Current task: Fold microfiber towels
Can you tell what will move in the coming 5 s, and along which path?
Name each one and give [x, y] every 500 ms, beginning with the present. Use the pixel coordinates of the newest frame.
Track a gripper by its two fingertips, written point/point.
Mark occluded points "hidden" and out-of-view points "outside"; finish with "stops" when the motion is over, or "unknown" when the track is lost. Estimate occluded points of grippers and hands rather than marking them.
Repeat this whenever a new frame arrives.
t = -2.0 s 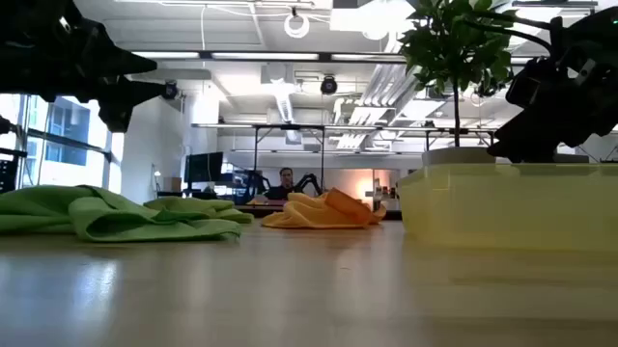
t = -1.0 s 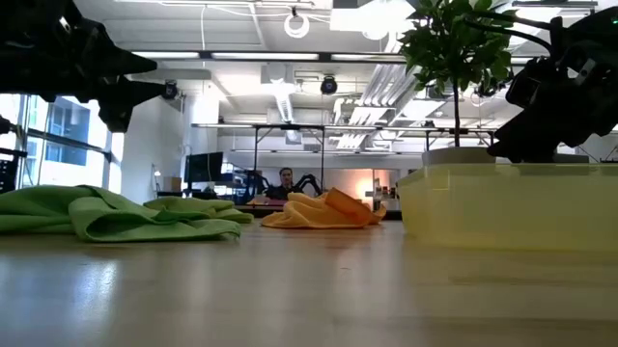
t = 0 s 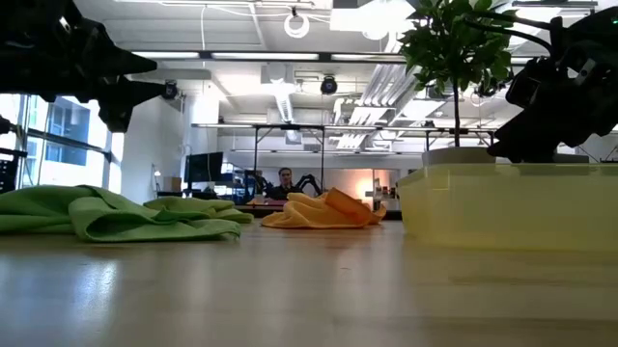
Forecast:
green microfiber towel: [108, 216] [108, 216] [108, 216] [108, 216] [108, 216] [108, 216] [108, 216] [108, 216] [108, 216] [110, 215] [166, 187]
robot's left gripper: [163, 87]/[155, 67] [164, 89]/[158, 69] [165, 76]/[159, 56] [169, 48]/[160, 28] [204, 61]/[201, 46] [182, 110]/[174, 100] [114, 166]/[91, 162] [115, 184]/[89, 184] [131, 189]/[113, 192] [132, 190]/[131, 190] [214, 109]/[214, 109]

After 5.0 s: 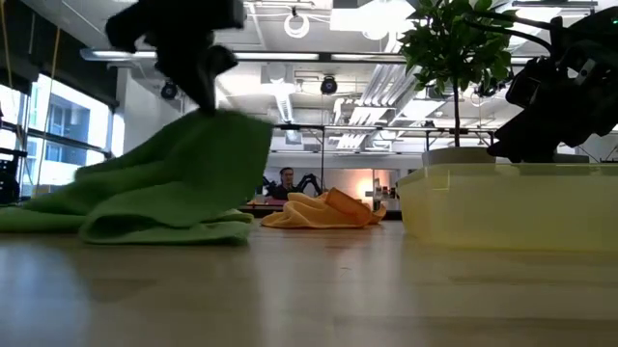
green microfiber towel: [166, 187] [238, 145] [284, 127] [297, 116] [309, 105] [318, 94] [320, 82] [315, 71] [305, 69] [311, 68] [311, 67]
robot's left gripper: [214, 109]/[214, 109] [268, 9]/[268, 9] outside outside outside outside outside outside outside outside outside
robot's right gripper: [493, 139]/[487, 152] [493, 138]/[487, 152] [493, 139]/[487, 153] [483, 145]/[480, 157] [454, 100]/[454, 115] [452, 82]/[452, 97] [458, 40]/[454, 56] [413, 37]/[413, 48] [366, 87]/[370, 92] [352, 99]/[357, 104] [340, 130]/[348, 134]

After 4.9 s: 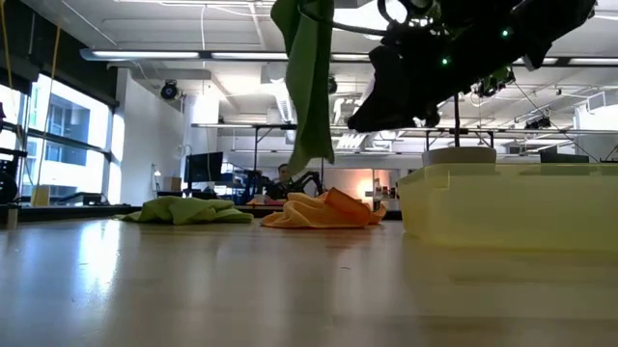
green microfiber towel: [309, 67] [317, 66] [317, 58] [318, 69] [294, 109] [308, 165] [326, 187] [346, 156] [369, 129] [388, 120] [351, 121]
robot's left gripper: outside outside outside outside outside [248, 41]/[249, 38] [265, 106]/[264, 104] [295, 89]/[294, 85] [363, 25]/[365, 18] [361, 33]/[363, 23] [362, 48]/[366, 38]
robot's right gripper: [346, 126]/[353, 130] [332, 126]/[344, 133] [336, 131]/[351, 135] [343, 133]/[348, 135] [344, 113]/[344, 113] [384, 65]/[384, 65] [421, 112]/[421, 112] [405, 22]/[405, 22] outside outside outside

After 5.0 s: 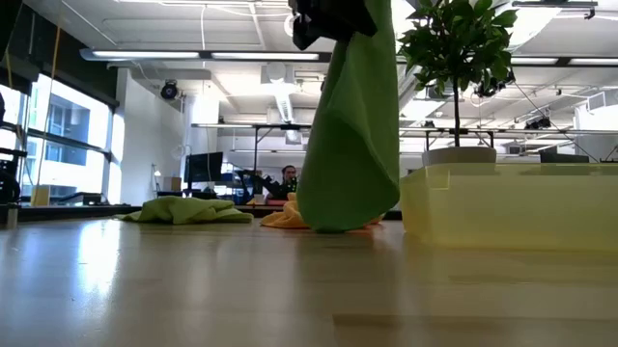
green microfiber towel: [351, 121] [355, 118] [348, 100] [292, 96] [269, 108] [256, 116] [248, 126] [226, 148] [224, 163] [226, 175] [243, 173]
yellow-green microfiber towel: [185, 211] [185, 211] [185, 211] [185, 211] [185, 211] [185, 211] [185, 211] hidden hidden hidden [160, 213]
robot's left gripper: [362, 48]/[366, 38] [351, 110]/[356, 106] [280, 69]/[280, 69] [168, 25]/[168, 25] [174, 21]/[174, 21] [174, 25]/[174, 25] [125, 91]/[125, 91] [17, 111]/[17, 111] outside [128, 126]/[128, 126] [154, 110]/[154, 110]
robot's right gripper: outside outside outside outside [350, 14]/[350, 14] [334, 17]/[334, 17] [346, 75]/[346, 75] [379, 70]/[379, 70] [365, 77]/[365, 77] [333, 131]/[333, 131] [341, 131]/[341, 131]

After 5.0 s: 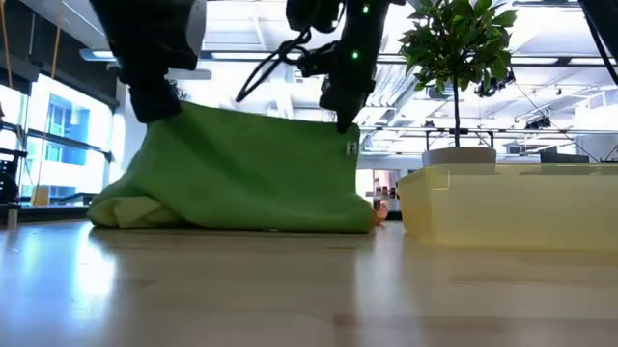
green microfiber towel: [243, 173] [247, 164] [265, 125] [255, 118] [238, 118] [230, 121] [260, 141] [270, 117] [261, 127] [263, 142] [269, 155]
robot's left gripper: [154, 110]/[154, 110] [168, 100]/[168, 100] [197, 53]/[197, 53] outside [123, 43]/[123, 43] [90, 47]/[90, 47] [151, 60]/[151, 60] [180, 20]/[180, 20] [116, 27]/[116, 27] [11, 78]/[11, 78] outside
robot's right gripper: [341, 131]/[341, 131] [343, 128]/[343, 128] [327, 64]/[327, 64] [342, 36]/[342, 36] [350, 9]/[350, 9] [350, 16]/[350, 16] [344, 62]/[344, 62] [354, 48]/[354, 48] [387, 53]/[387, 53] [452, 64]/[452, 64] [534, 104]/[534, 104]

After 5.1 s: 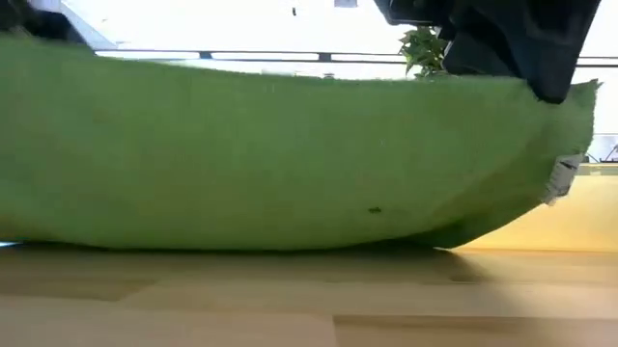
green microfiber towel: [270, 158] [250, 174] [229, 190] [209, 206] [205, 214] [201, 218] [210, 230] [210, 231] [206, 231] [183, 229] [215, 225]
translucent yellow plastic bin: [512, 206] [513, 206] [515, 206] [517, 206] [517, 206] [517, 206] [517, 206] [526, 207] stops
robot's left gripper: outside outside [64, 130]/[64, 130] [79, 150]/[79, 150] [100, 170]/[100, 170] [100, 170]/[100, 170] [107, 161]/[101, 168] [144, 181]/[133, 183] [75, 211]/[53, 217] [29, 224]/[4, 234] [130, 196]/[121, 207]
robot's right gripper: [560, 100]/[560, 100] [448, 131]/[448, 131] [409, 167]/[409, 167] [399, 189]/[399, 189] [381, 191]/[381, 191] [377, 159]/[373, 160] [387, 183]/[383, 186] [418, 221]/[411, 222] [402, 210]/[395, 206] [376, 204]/[370, 202] [362, 214]/[355, 215]

